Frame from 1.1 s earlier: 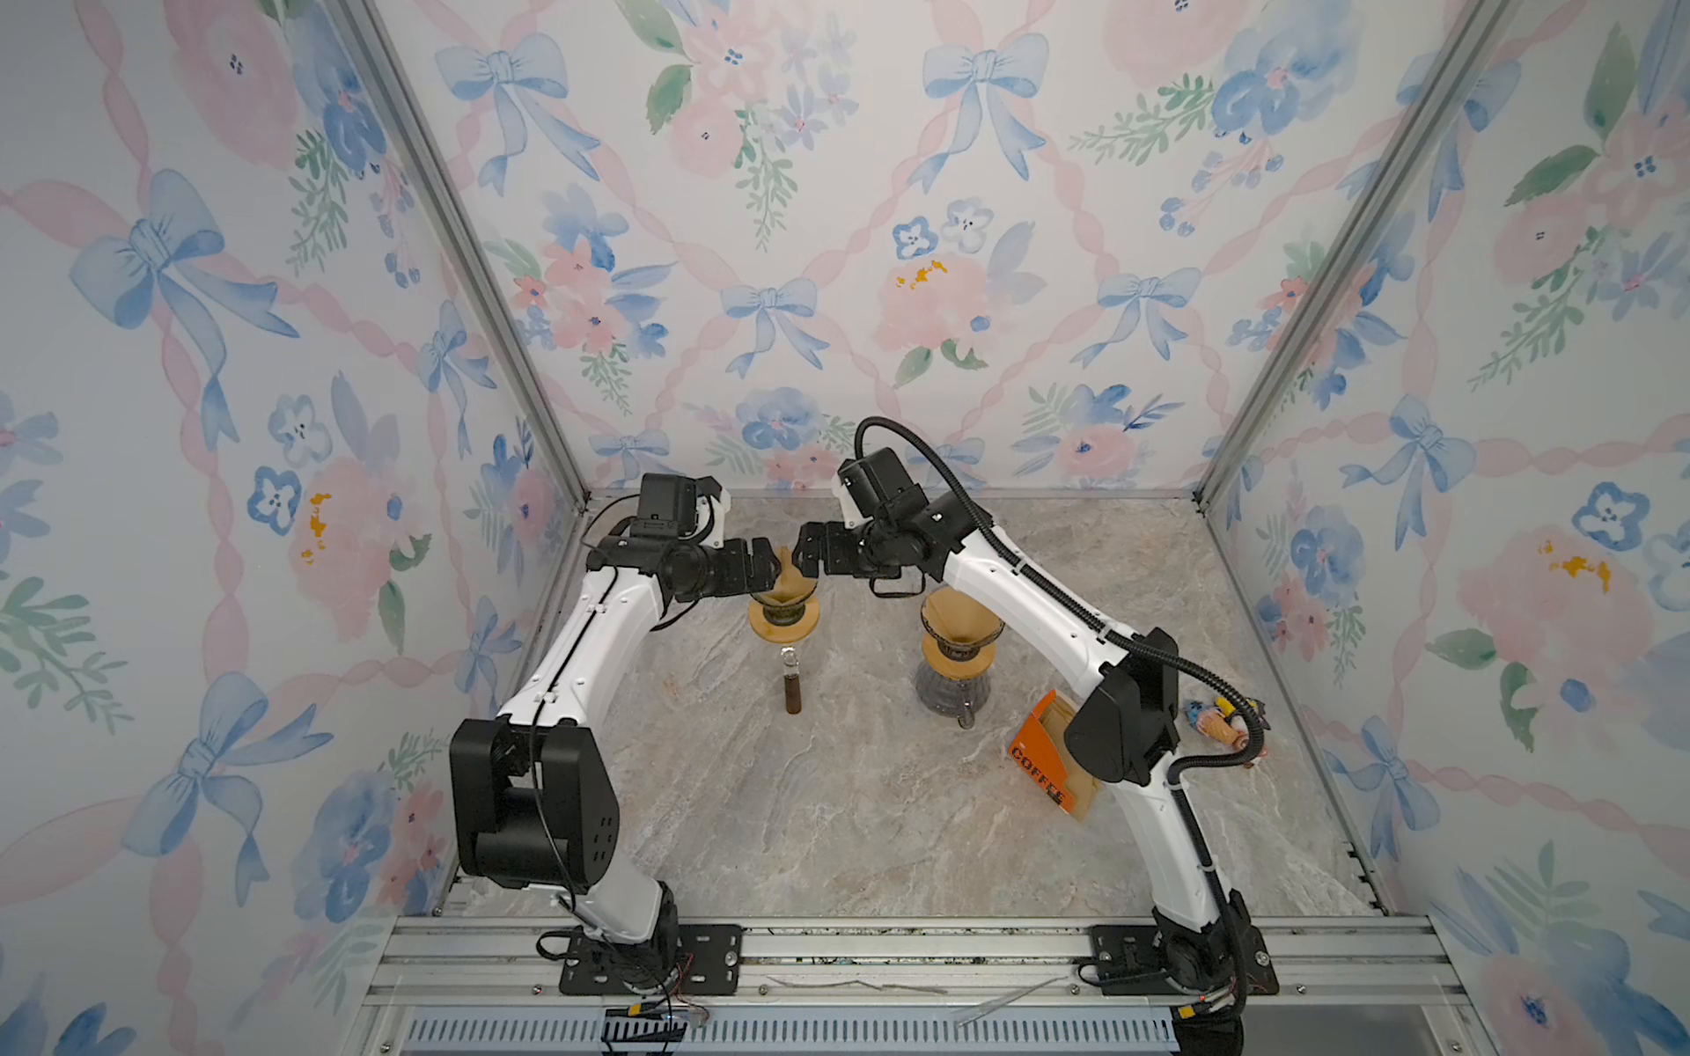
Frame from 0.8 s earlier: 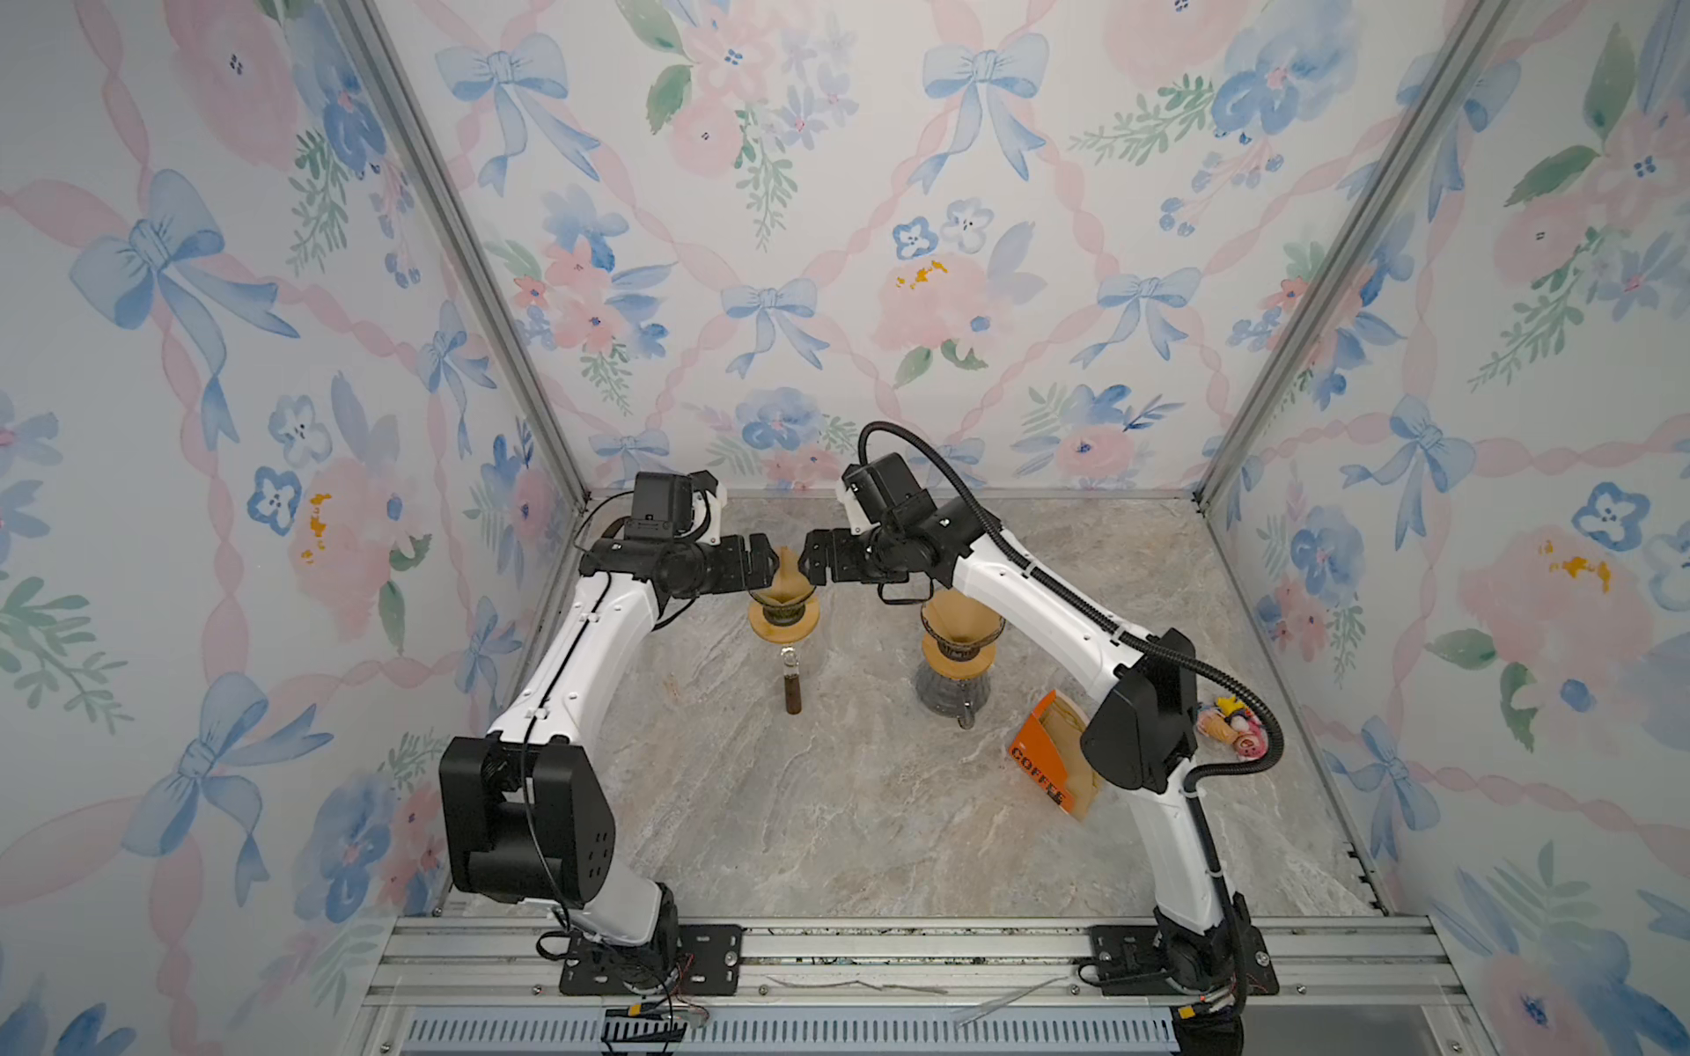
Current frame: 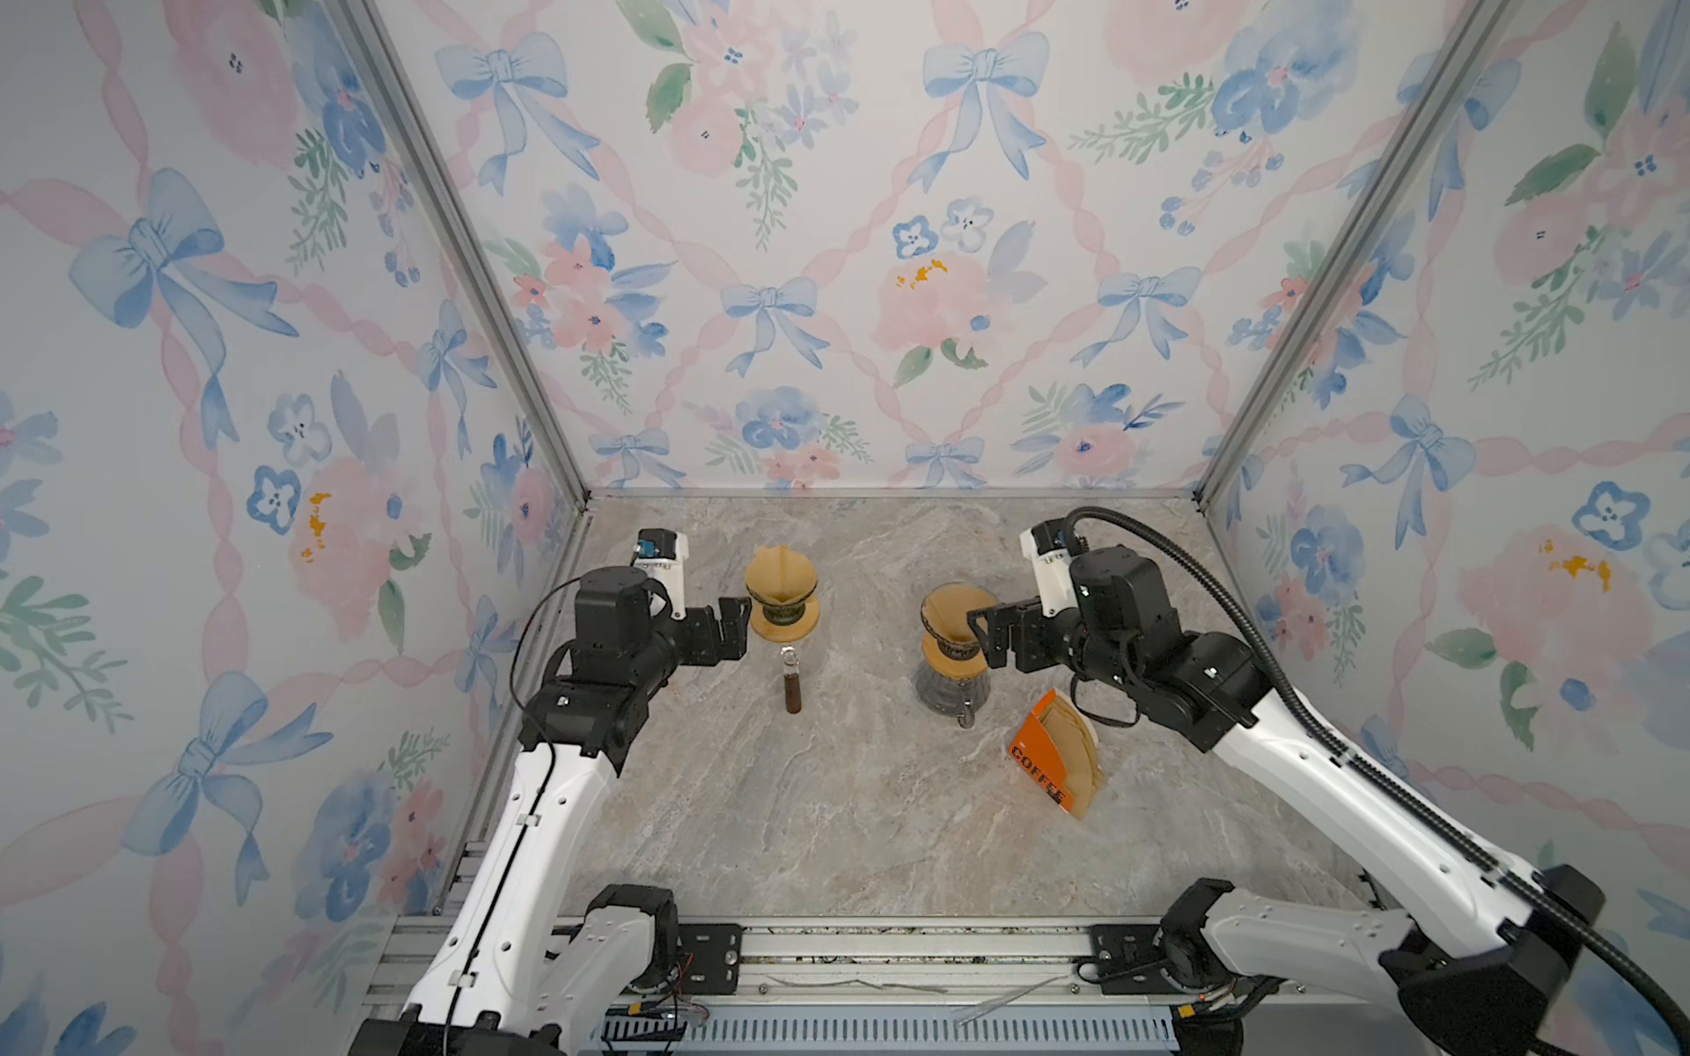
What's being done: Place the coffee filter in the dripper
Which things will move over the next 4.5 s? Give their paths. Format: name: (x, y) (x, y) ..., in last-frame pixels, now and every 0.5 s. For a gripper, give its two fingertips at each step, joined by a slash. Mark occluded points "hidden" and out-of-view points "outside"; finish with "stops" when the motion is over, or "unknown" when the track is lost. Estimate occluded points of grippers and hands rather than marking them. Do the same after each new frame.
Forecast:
robot's left gripper: (679, 602)/(749, 602) (654, 679)/(722, 666) (636, 685)/(705, 669) (647, 660)/(717, 654) (651, 654)/(718, 652) (657, 634)/(722, 636) stops
robot's right gripper: (969, 616)/(1034, 602) (1064, 675)/(1136, 671) (1085, 692)/(1160, 695) (1113, 690)/(1189, 702) (1112, 679)/(1189, 687) (1116, 659)/(1190, 666) (1113, 651)/(1184, 659) (1092, 647)/(1158, 651) (1091, 633)/(1156, 637) (1088, 633)/(1151, 637)

